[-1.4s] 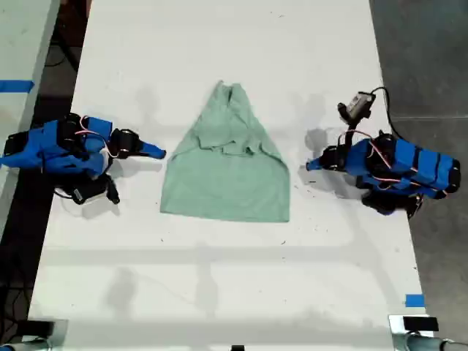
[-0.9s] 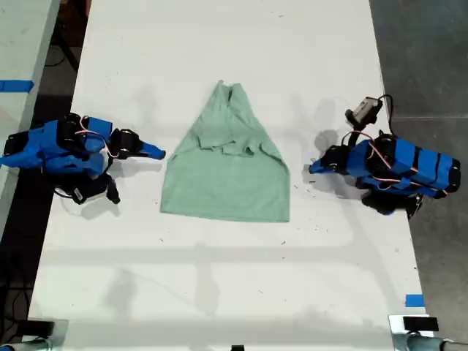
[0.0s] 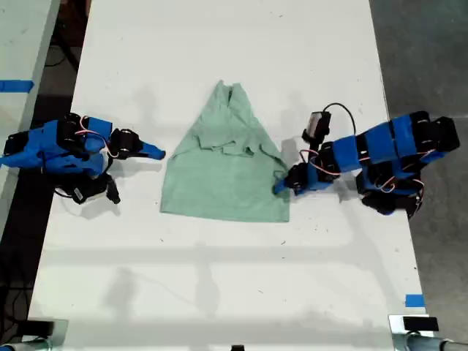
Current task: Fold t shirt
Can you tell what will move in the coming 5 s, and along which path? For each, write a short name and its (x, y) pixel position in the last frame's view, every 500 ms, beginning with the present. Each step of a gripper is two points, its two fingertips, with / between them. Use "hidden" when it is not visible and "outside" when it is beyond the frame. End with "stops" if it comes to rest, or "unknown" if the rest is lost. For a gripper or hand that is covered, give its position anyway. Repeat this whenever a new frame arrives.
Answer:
robot's right gripper: (293, 189)/(308, 192) (298, 186)/(299, 186) (270, 167)/(271, 167) (227, 179)/(228, 179) (244, 169)/(252, 169) (299, 176)/(300, 176) (308, 182)/(309, 183) stops

